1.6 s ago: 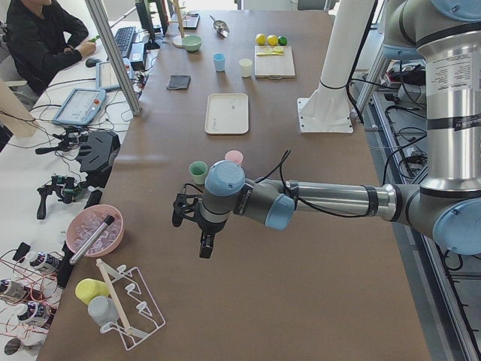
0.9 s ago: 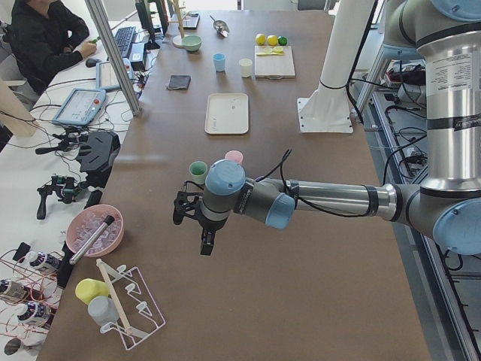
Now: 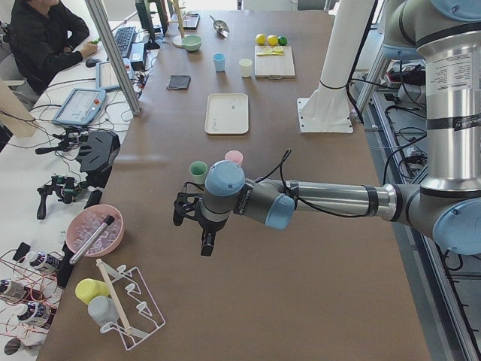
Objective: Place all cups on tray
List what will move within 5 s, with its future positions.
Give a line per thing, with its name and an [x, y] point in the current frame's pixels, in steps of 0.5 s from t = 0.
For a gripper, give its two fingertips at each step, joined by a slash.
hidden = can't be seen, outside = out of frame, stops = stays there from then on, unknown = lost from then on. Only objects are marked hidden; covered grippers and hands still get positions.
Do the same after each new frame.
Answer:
robot's left gripper: [204, 250]/[208, 224] [204, 249]/[208, 223] [200, 236]/[207, 210] [202, 213]/[205, 190] [210, 187]/[212, 165] [224, 171]/[226, 152] [231, 166]/[231, 148] [231, 169]/[232, 153] [234, 173]/[234, 158] [235, 171]/[235, 163] [237, 167]/[237, 166]
robot's right gripper: [240, 7]/[241, 1] [240, 7]/[241, 1] [239, 6]/[240, 1] [238, 6]/[239, 0] [237, 6]/[238, 0] [238, 6]/[239, 1] [238, 6]/[239, 1] [238, 6]/[239, 1] [237, 9]/[238, 4] [235, 16]/[237, 11] [233, 25]/[235, 20]

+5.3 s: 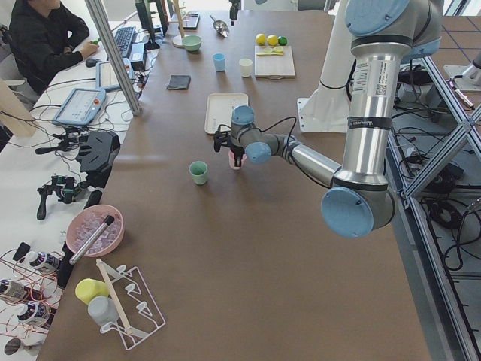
pink cup: [237, 159] [229, 136] [226, 119] [230, 114] [232, 114] [233, 115] stops
robot's left gripper: [236, 162]/[236, 162] [226, 138]/[226, 138] [227, 123]/[227, 123] [231, 118]/[231, 118] [233, 118]/[233, 118] [236, 120]/[236, 119] [237, 120]/[237, 120] [237, 121]/[237, 120] [238, 124]/[238, 118] [238, 122]/[237, 109] [229, 122]/[229, 109]
robot's right gripper: [233, 27]/[235, 22] [233, 37]/[235, 31] [235, 52]/[237, 46] [240, 59]/[241, 53] [244, 63]/[245, 56] [246, 64]/[247, 57] [247, 65]/[248, 58] [248, 68]/[248, 61] [247, 68]/[247, 65] [244, 62]/[244, 61] [237, 57]/[238, 57]

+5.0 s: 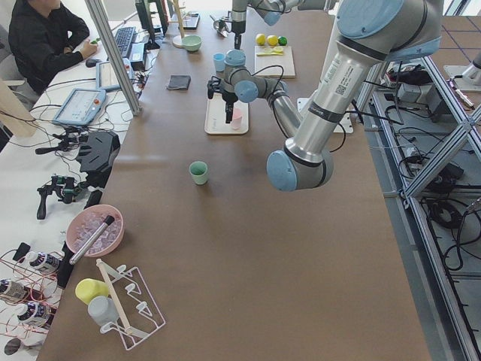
green cup: [198, 172] [198, 172] [198, 172] [198, 172] [198, 172] [199, 173] [199, 173] [199, 173] [199, 174] [198, 165] [196, 150]
pale yellow cup: hidden [228, 70] [229, 76] [230, 82] [231, 88] [232, 89] [233, 91] stops
robot's left gripper: [228, 123]/[229, 109] [205, 139]/[209, 125] [183, 170]/[191, 155] [180, 185]/[188, 169] [188, 181]/[194, 165] [193, 183]/[198, 168] [193, 185]/[198, 170] [193, 185]/[198, 172] [193, 187]/[198, 175] [196, 180]/[196, 179] [194, 164]/[194, 164]
robot's right gripper: [237, 57]/[237, 57] [231, 65]/[231, 65] [230, 80]/[230, 80] [231, 83]/[231, 83] [233, 86]/[233, 86] [233, 87]/[233, 86] [234, 88]/[235, 88] [235, 91]/[235, 90] [235, 93]/[235, 92] [232, 91]/[232, 90] [226, 79]/[228, 72]

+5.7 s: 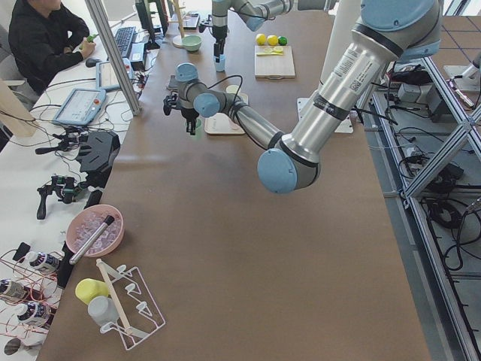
green cup: [194, 129] [204, 120] [213, 113] [213, 113] [214, 115] [217, 117] [217, 117] [218, 117] [218, 117] [218, 117] hidden
robot's left gripper: [202, 124]/[202, 123] [211, 119]/[211, 118] [213, 117]/[213, 117] [213, 117]/[213, 117] [214, 121]/[214, 120] [217, 121]/[217, 120] [218, 123]/[218, 115] [217, 123]/[218, 110] [216, 122]/[218, 109] [206, 131]/[209, 117] [193, 141]/[196, 125]
robot's right gripper: [214, 54]/[217, 46] [212, 44]/[213, 37] [212, 49]/[213, 41] [216, 55]/[217, 48] [220, 58]/[221, 50] [220, 59]/[221, 51] [221, 61]/[222, 53] [221, 61]/[221, 58] [219, 55]/[219, 54] [216, 58]/[216, 58] [216, 76]/[216, 75]

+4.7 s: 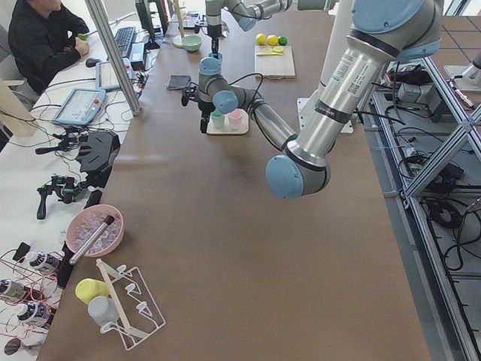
blue cup: [216, 62] [218, 78] [219, 93] stops
robot's left gripper: [200, 136]/[204, 121] [186, 145]/[188, 127] [179, 154]/[183, 137] [178, 161]/[182, 143] [184, 170]/[189, 152] [184, 182]/[190, 162] [195, 218]/[202, 193] [220, 248]/[223, 220] [223, 252]/[225, 224] [221, 252]/[223, 224] [219, 251]/[221, 223]
robot's right gripper: [216, 66]/[216, 65] [217, 84]/[217, 84] [220, 89]/[220, 89] [216, 91]/[218, 86] [206, 70]/[211, 64] [214, 40]/[216, 34] [228, 15]/[227, 9] [238, 5]/outside stops

